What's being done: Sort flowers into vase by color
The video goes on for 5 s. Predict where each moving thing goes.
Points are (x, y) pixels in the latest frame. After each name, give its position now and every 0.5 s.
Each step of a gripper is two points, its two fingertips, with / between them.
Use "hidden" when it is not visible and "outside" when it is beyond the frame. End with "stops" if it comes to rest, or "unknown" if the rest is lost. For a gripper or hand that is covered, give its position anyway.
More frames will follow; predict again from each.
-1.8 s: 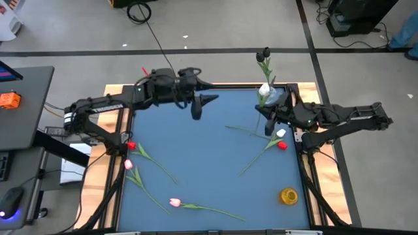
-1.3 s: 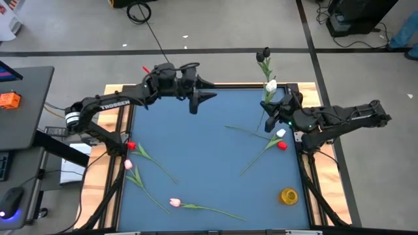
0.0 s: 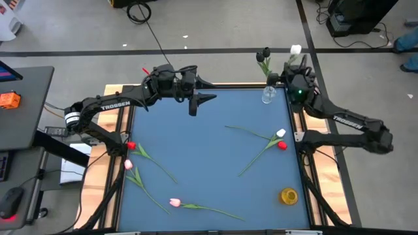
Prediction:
white tulip: (288, 66) (286, 66) (284, 66) (280, 67) (270, 69) stops
robot's right gripper: (286, 63)/(287, 63) (289, 60)/(290, 61) (284, 63)/(285, 63) (276, 68)/(279, 68) (274, 80)/(278, 80) (272, 86)/(276, 87) (265, 103)/(268, 103) (256, 123)/(259, 124) (250, 157)/(254, 157) (257, 161)/(257, 157) (267, 153)/(265, 149)

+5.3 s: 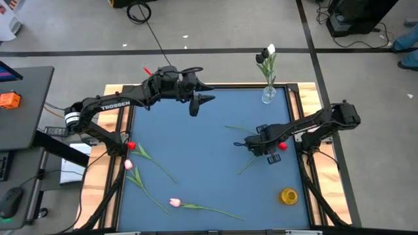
white tulip: (264, 149) (261, 147) (255, 146) (243, 145) (233, 139) (232, 138) (232, 132) (233, 118) (237, 102) (240, 90) (239, 89)
robot's left gripper: (214, 89)/(215, 98) (213, 87)/(215, 95) (213, 88)/(215, 97) (220, 111)/(218, 121) (225, 124)/(222, 133) (223, 125)/(223, 127) (220, 124)/(220, 124) (229, 110)/(229, 110) (235, 103)/(235, 103) (235, 99)/(235, 99) (235, 96)/(235, 97)
robot's right gripper: (267, 149)/(265, 145) (265, 146)/(265, 145) (251, 147)/(251, 146) (233, 141)/(233, 141) (226, 134)/(226, 134) (226, 134)/(226, 134) (227, 125)/(228, 125) (251, 80)/(254, 76) (243, 91)/(244, 86) (239, 94)/(240, 89) (236, 93)/(237, 89)

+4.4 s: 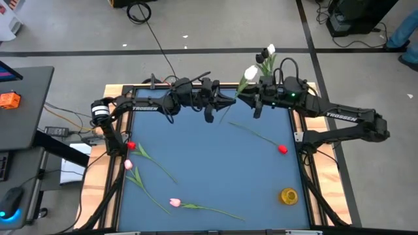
white tulip: (240, 90) (239, 89) (239, 87) (240, 88) (244, 85) (266, 79) (278, 69) (281, 63) (282, 61) (277, 70) (276, 74)
robot's left gripper: (235, 101)/(235, 101) (235, 96)/(235, 97) (236, 101)/(236, 101) (236, 101)/(236, 102) (231, 93)/(230, 100) (210, 77)/(210, 87) stops
robot's right gripper: (236, 95)/(237, 91) (237, 94)/(238, 89) (237, 90)/(238, 86) (237, 92)/(237, 90) (243, 89)/(243, 89) (267, 79)/(268, 79) (278, 70)/(279, 70) (281, 64)/(282, 64) (282, 60)/(283, 60) (278, 68)/(278, 68) (275, 78)/(279, 77)

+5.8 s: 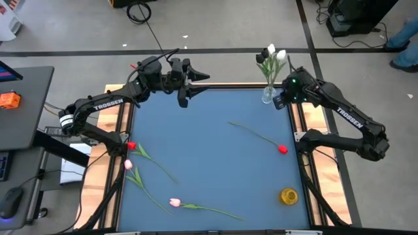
robot's left gripper: (210, 77)/(209, 87) (210, 77)/(209, 87) (210, 77)/(209, 87) (210, 77)/(209, 87) (210, 77)/(209, 87) (212, 81)/(212, 91) (216, 98)/(214, 106) (174, 140)/(184, 137) (158, 160)/(168, 156) (157, 170)/(167, 166) (157, 168)/(166, 165)
robot's right gripper: (280, 97)/(284, 95) (277, 100)/(281, 99) (270, 115)/(274, 113) (263, 131)/(266, 129) (259, 136)/(262, 133) (253, 133)/(256, 131) (253, 136)/(256, 133) (255, 145)/(259, 143) stops

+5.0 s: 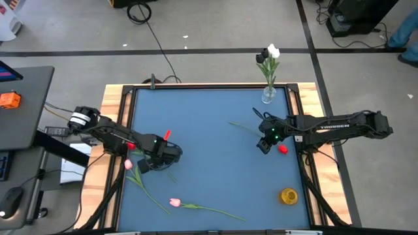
red tulip with leaves: (149, 159) (159, 151) (196, 125) (226, 104) (233, 105) (236, 109) (237, 109) (239, 109) (244, 111) (256, 115) (269, 119)
robot's left gripper: (158, 168)/(165, 165) (164, 165)/(164, 165) (195, 144)/(195, 144) (223, 123)/(223, 123) (229, 125)/(229, 125) (230, 127)/(230, 127) (230, 129)/(230, 129) (230, 128)/(230, 128) (226, 107)/(229, 114) (220, 76)/(223, 85) (219, 73)/(223, 82)
robot's right gripper: (257, 146)/(259, 144) (256, 145)/(259, 142) (247, 143)/(249, 141) (240, 115)/(238, 114) (240, 109)/(238, 106) (237, 114)/(236, 110) (237, 112)/(236, 110) (235, 112)/(235, 112) (245, 113)/(245, 113) (263, 118)/(263, 118) (273, 122)/(273, 122)

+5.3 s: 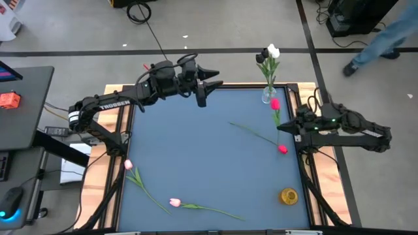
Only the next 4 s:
red tulip with leaves: (277, 122) (295, 123) (296, 127) (298, 139) (303, 159) (309, 173) (306, 178) (293, 178) (282, 182)
robot's right gripper: (277, 128)/(277, 128) (295, 128)/(295, 128) (298, 129)/(298, 129) (295, 143)/(295, 143) (308, 163)/(308, 163) (314, 182)/(314, 182) (305, 181)/(305, 181) (296, 184)/(295, 184) (292, 183)/(288, 180)

